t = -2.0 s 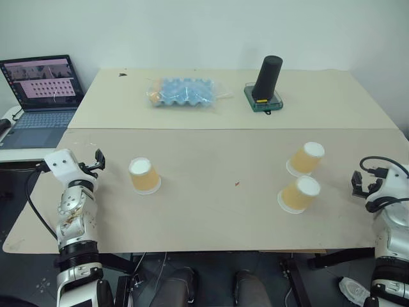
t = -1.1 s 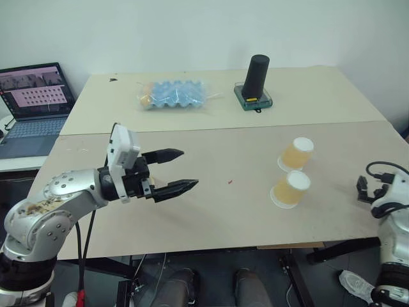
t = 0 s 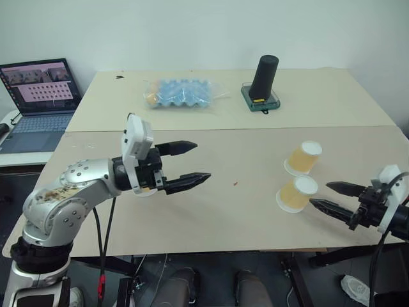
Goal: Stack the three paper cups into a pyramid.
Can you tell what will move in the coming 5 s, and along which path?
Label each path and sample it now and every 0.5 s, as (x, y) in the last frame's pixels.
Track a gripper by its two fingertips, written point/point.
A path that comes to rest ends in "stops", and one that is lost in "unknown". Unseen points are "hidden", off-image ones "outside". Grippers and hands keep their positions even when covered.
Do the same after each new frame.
yellow paper cup: (295, 193) (295, 193) (294, 191) (276, 175) (237, 161) (215, 173) stops
left gripper: (212, 174)/(198, 145) (212, 172)/(197, 145) (210, 172)/(195, 146) (207, 176)/(191, 149) (201, 178)/(184, 150) (191, 175)/(174, 148) (184, 174)/(166, 147) (185, 174)/(167, 147) (187, 173)/(169, 148) (188, 173)/(171, 147) (188, 170)/(170, 145)
right gripper: (309, 200)/(325, 185) (295, 194)/(310, 178) (285, 190)/(300, 174) (270, 175)/(283, 156) (232, 164)/(243, 142) (209, 175)/(218, 155) (208, 176)/(216, 154) (225, 180)/(234, 157) (265, 178)/(279, 162) (289, 156)/(316, 153) (290, 142)/(316, 140)

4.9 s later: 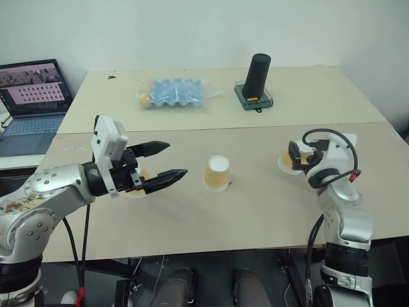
yellow paper cup: (298, 157) (294, 156) (291, 151) (245, 183) (245, 178) (242, 174) (240, 173) (245, 173) (245, 173) (248, 173) (251, 174)
left gripper: (188, 170)/(171, 145) (187, 170)/(169, 145) (186, 169)/(168, 144) (188, 168)/(169, 143) (189, 167)/(170, 142) (188, 166)/(169, 141) (188, 166)/(169, 141) (188, 166)/(169, 141) (189, 166)/(169, 140) (173, 167)/(148, 149) (157, 168)/(128, 159)
right gripper: (291, 141)/(317, 140) (289, 143)/(311, 141) (288, 138)/(307, 136) (243, 180)/(249, 160) (241, 176)/(247, 157) (239, 173)/(244, 156) (236, 171)/(242, 153) (242, 176)/(251, 153) (263, 177)/(270, 155) (266, 174)/(274, 150) (269, 171)/(278, 145)

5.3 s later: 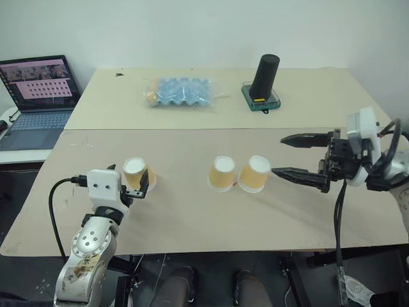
yellow paper cup: (253, 174) (253, 174) (253, 174) (253, 174) (250, 173) (249, 173) (249, 173) (247, 171) (245, 168) stops
yellow paper cup: (139, 176) (137, 173) (134, 170) (195, 99) (245, 119) (248, 138) (244, 146) stops
left gripper: (147, 169)/(115, 164) (145, 164)/(117, 161) (141, 161)/(118, 159) (202, 88)/(179, 78) (255, 112)/(241, 94) (259, 135)/(250, 114) (255, 144)/(248, 123) (253, 150)/(245, 126) (253, 151)/(245, 124) (253, 142)/(247, 118) (197, 81)/(175, 74)
right gripper: (270, 169)/(280, 141) (273, 169)/(284, 140) (273, 168)/(285, 139) (279, 156)/(296, 131) (283, 156)/(306, 136) (285, 157)/(310, 139) (284, 159)/(310, 141) (284, 160)/(310, 142) (285, 159)/(311, 142) (285, 158)/(310, 141) (306, 149)/(336, 137)

